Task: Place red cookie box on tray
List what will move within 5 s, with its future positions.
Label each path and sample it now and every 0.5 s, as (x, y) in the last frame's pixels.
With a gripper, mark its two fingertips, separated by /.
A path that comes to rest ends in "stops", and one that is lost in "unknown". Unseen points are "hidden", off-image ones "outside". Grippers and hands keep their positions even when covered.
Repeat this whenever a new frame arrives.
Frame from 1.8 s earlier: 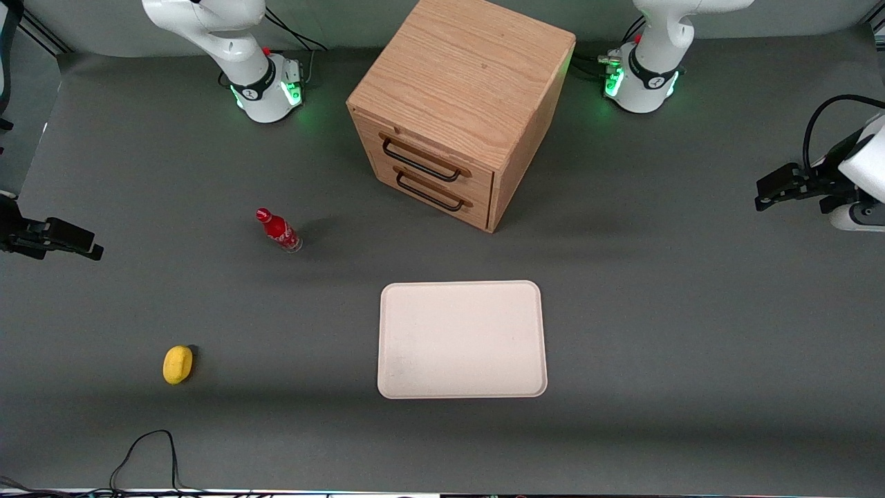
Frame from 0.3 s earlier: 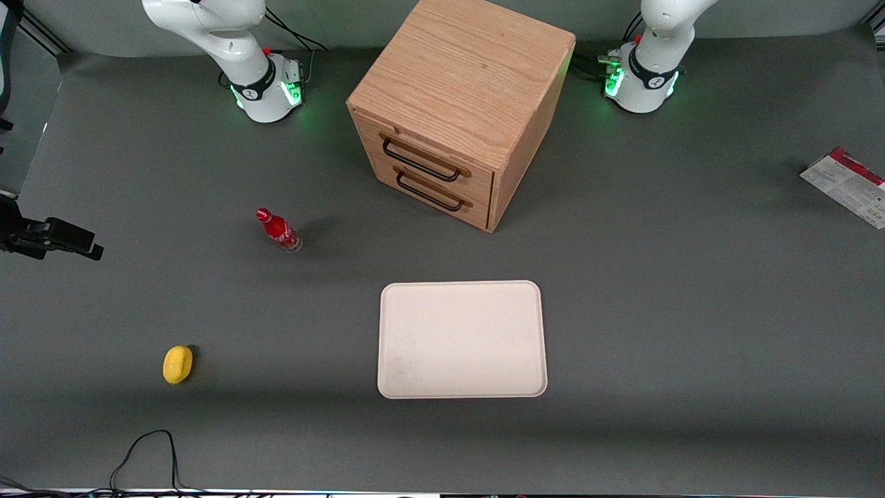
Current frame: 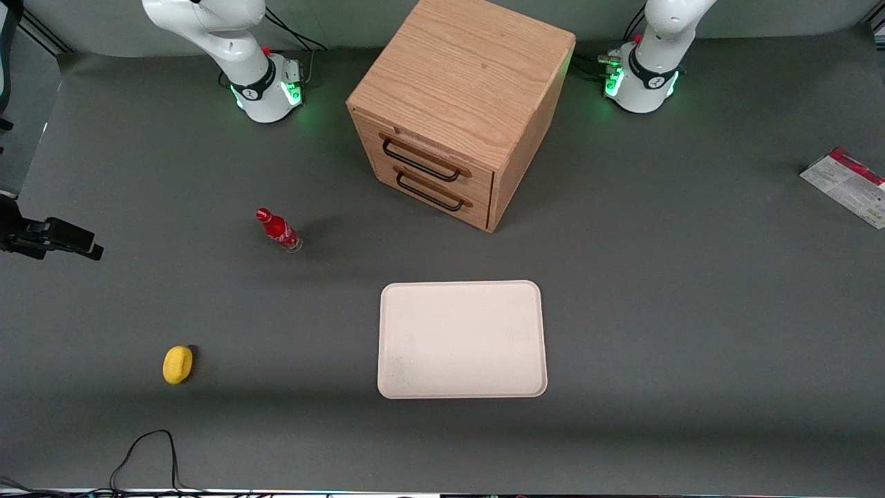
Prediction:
red cookie box: (857, 190) (857, 190) (857, 190) (857, 190) (857, 190) (857, 190) (863, 189) (871, 187) (879, 186) (883, 195) (883, 211)
gripper: outside outside outside outside outside (872, 196)/outside (866, 197)/(879, 173) (865, 189)/(865, 187) (878, 188)/(878, 187) outside outside

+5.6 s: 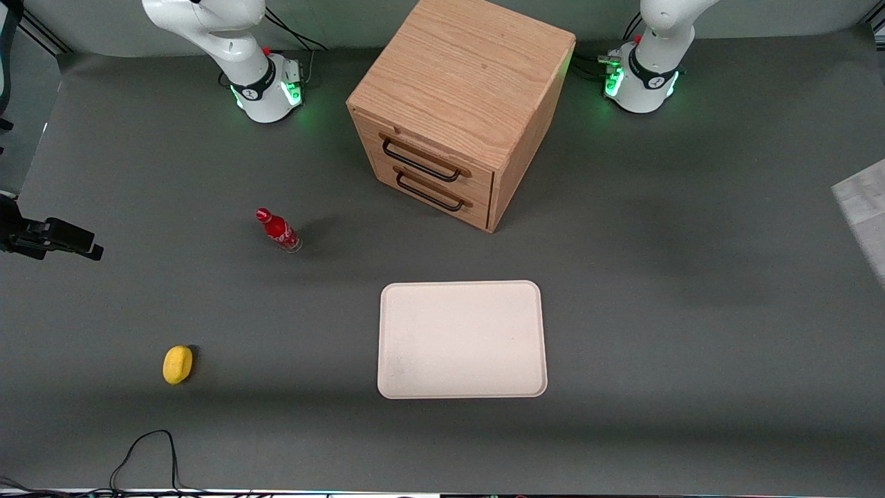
red cookie box: (884, 228) (763, 242) (643, 255) (549, 262) (520, 284) (518, 315) (517, 325) stops
gripper: outside (748, 259)/(749, 258) (631, 257)/(633, 257) (537, 233)/(538, 233) (521, 265)/(522, 265) (519, 311)/(521, 311) (517, 322)/(518, 322) (517, 325)/(525, 325) (510, 314)/(550, 312) (541, 265)/(595, 260) (627, 213)/(688, 212)

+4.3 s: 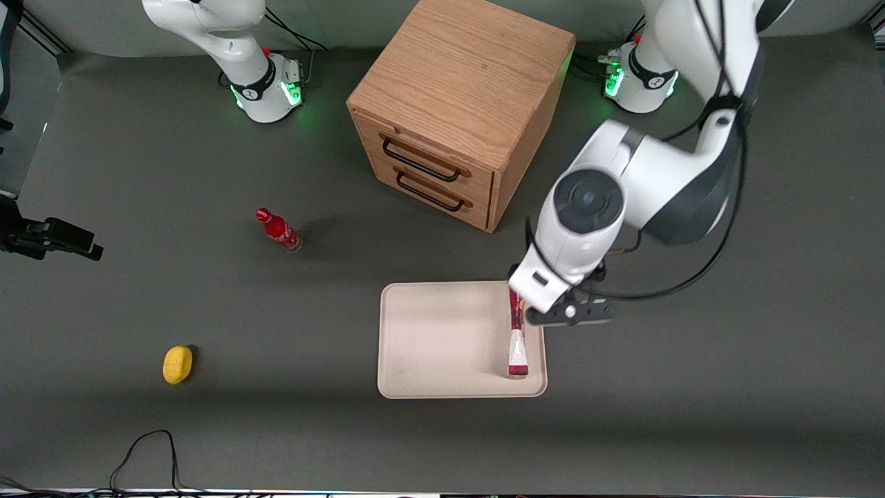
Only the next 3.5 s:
gripper: (528, 286)/(578, 281) (585, 223)/(644, 221) (700, 194)/(764, 196) (744, 205)/(806, 205) (762, 208)/(822, 207) stops

